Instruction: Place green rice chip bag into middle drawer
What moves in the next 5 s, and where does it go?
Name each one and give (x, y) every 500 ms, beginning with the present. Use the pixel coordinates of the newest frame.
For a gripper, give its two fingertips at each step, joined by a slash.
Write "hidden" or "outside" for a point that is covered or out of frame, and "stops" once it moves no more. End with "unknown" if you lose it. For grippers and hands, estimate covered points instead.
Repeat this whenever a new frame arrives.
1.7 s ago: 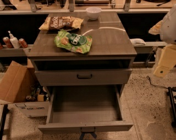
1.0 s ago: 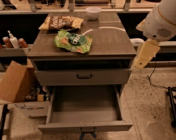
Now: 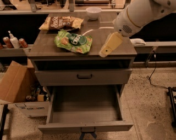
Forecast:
green rice chip bag: (73, 42) (73, 42) (73, 42) (73, 42) (73, 42) (73, 42) (72, 42) (71, 43) (70, 44) (70, 46) (71, 59)
robot gripper: (102, 55)/(113, 22) (95, 50)/(104, 21) (84, 46)/(90, 20) (75, 46)/(81, 22) (68, 49)/(74, 25) (65, 49)/(70, 28) (63, 47)/(67, 34) (62, 45)/(64, 38) (62, 43)/(64, 39) (62, 46)/(64, 41) (63, 59)/(64, 54)

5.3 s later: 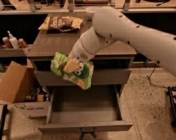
green rice chip bag: (73, 71) (76, 83) (79, 95) (85, 101) (92, 106) (94, 108) (94, 108) (94, 105) (93, 103) (92, 103) (90, 104)
robot gripper: (64, 71)/(66, 66) (67, 83)/(68, 78) (70, 95)/(71, 90) (76, 100)/(77, 95) (84, 105)/(84, 100) (87, 107)/(88, 102) (86, 106)/(87, 101) (88, 105)/(88, 100) (87, 103)/(88, 98) (86, 103)/(88, 97) (86, 104)/(89, 96)

